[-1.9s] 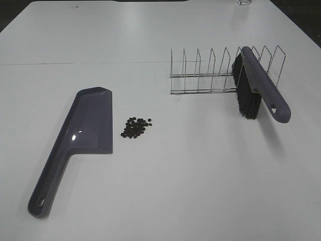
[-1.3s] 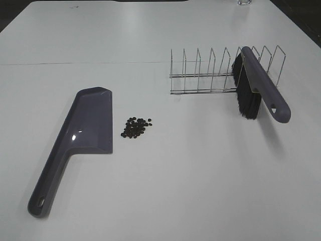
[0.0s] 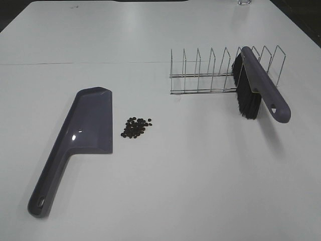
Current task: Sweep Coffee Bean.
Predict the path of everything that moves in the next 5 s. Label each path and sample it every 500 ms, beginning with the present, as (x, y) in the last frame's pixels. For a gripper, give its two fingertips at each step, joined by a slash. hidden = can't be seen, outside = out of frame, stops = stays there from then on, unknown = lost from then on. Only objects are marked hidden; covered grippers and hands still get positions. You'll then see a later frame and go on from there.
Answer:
left gripper: outside outside outside outside outside outside (3, 158)/(53, 158) (23, 159)/(73, 160) (28, 168)/(70, 169) (40, 169)/(60, 170) (40, 168)/(57, 170)

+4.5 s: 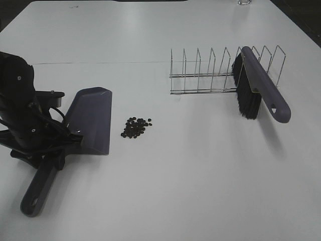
purple-grey dustpan: (75, 140) (74, 139) (70, 133) (67, 128) (67, 127) (67, 129) (67, 130) (67, 130) (67, 131) (67, 131) (64, 135)
purple-grey brush with black bristles: (257, 86) (257, 86) (257, 86) (257, 86) (257, 86) (257, 86) (257, 86) (257, 86) (257, 86) (262, 85) (270, 64)
left gripper: (40, 169)/(60, 170) (40, 168)/(57, 170) (34, 161)/(51, 164) (29, 156)/(46, 158) (30, 155)/(47, 157) (31, 156)/(48, 158) (31, 157)/(49, 160) (32, 157)/(49, 160) (32, 157)/(49, 160) (31, 157)/(49, 160) (26, 161)/(44, 164)
right gripper: outside outside outside outside outside outside (234, 75)/(277, 74) (228, 85)/(269, 83) (227, 93)/(268, 90) (248, 92)/(263, 88) (255, 71)/(273, 68)

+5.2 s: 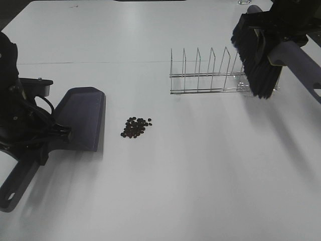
purple-grey dustpan: (63, 137) (73, 144) (75, 149) (76, 148) stops
purple-grey brush with black bristles: (273, 55) (257, 72) (228, 99) (205, 114) (183, 128) (133, 134) (113, 129) (108, 120) (119, 92) (145, 78) (165, 108)
pile of dark coffee beans: (135, 128) (135, 128) (135, 128) (135, 128) (135, 128) (108, 131) (93, 132) (84, 132) stops
left gripper: (24, 162)/(42, 165) (35, 170)/(53, 173) (38, 178)/(56, 182) (39, 177)/(57, 181) stops
right gripper: (257, 63)/(277, 60) (240, 82)/(260, 77) (213, 107)/(230, 101) (192, 123)/(208, 116) (171, 138)/(187, 131) (119, 138)/(138, 136) (99, 130)/(120, 130) (96, 117)/(117, 117) (109, 95)/(128, 93) (134, 83)/(153, 79) (154, 116)/(171, 111)

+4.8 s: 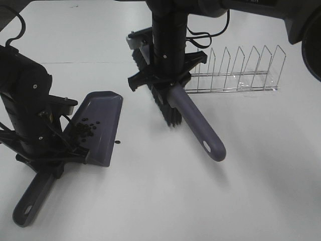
purple-grey dustpan: (77, 146) (77, 146) (77, 146) (77, 146) (77, 146) (77, 146) (78, 147) (77, 148) (76, 149) (75, 151) (73, 153)
purple-grey brush with black bristles: (173, 98) (153, 123) (122, 132) (112, 113) (101, 95) (105, 74) (129, 64) (183, 90) (237, 116) (240, 119) (234, 114)
pile of dark coffee beans: (82, 132) (82, 132) (82, 132) (82, 132) (82, 132) (82, 132) (83, 132) (82, 133) (82, 134) (80, 136) (78, 138)
left gripper: (41, 175)/(58, 178) (41, 175)/(59, 179) (41, 175)/(58, 179) (40, 175)/(58, 178) (40, 174)/(58, 178) (41, 175)/(58, 178) (41, 176)/(59, 179) (40, 177)/(58, 180) (39, 178)/(57, 182) (37, 180)/(55, 184) (35, 183)/(53, 187)
right gripper: (163, 104)/(180, 99) (141, 131)/(158, 128) (105, 138)/(125, 137) (96, 119)/(117, 116) (88, 100)/(108, 96) (92, 78)/(112, 74) (116, 68)/(136, 64) (168, 97)/(187, 91) (220, 125)/(238, 118) (224, 128)/(242, 121) (221, 122)/(238, 117)

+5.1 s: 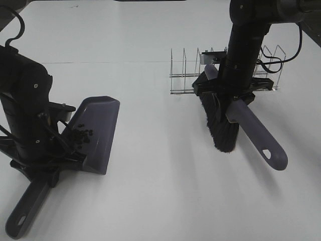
purple-grey dustpan: (73, 154) (73, 154) (73, 154) (73, 154) (73, 153) (74, 152) (75, 152) (75, 152) (75, 152) (75, 152) (84, 131)
purple-grey brush with black bristles: (234, 113) (230, 103) (220, 98) (218, 94) (217, 93) (217, 88) (216, 86) (214, 85) (211, 85) stops
pile of dark coffee beans: (78, 138) (78, 138) (78, 138) (78, 138) (79, 137) (81, 136) (81, 136) (82, 137) (82, 137) (82, 137) (87, 117)
left gripper: (35, 184)/(53, 187) (35, 184)/(53, 187) (34, 184)/(52, 188) (34, 184)/(52, 188) (35, 183)/(53, 187) (36, 182)/(54, 186) (37, 182)/(54, 185) (37, 182)/(54, 186) (37, 182)/(54, 186) (37, 182)/(54, 186) (48, 159)/(64, 162)
right gripper: (220, 122)/(237, 116) (218, 112)/(235, 107) (207, 104)/(224, 101) (205, 100)/(221, 98) (204, 99)/(221, 97) (205, 95)/(221, 92) (205, 92)/(221, 90) (203, 92)/(221, 89) (196, 85)/(224, 85) (191, 54)/(221, 59) (194, 26)/(227, 33)

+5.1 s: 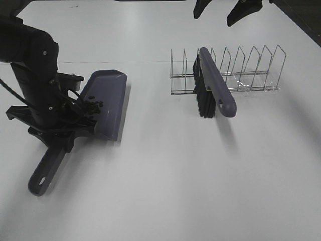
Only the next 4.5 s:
purple-grey dustpan: (88, 123) (95, 126) stops
pile of dark coffee beans: (89, 109) (96, 116) (97, 118) stops
left gripper: (52, 149)/(68, 152) (61, 150)/(77, 154) (54, 154)/(79, 158) (32, 128)/(61, 130) outside outside outside outside outside outside
right gripper: (196, 19)/(229, 26) (202, 7)/(237, 15) (205, 1)/(240, 9) (219, 15)/(258, 23) (246, 44)/(289, 48) outside outside outside outside outside

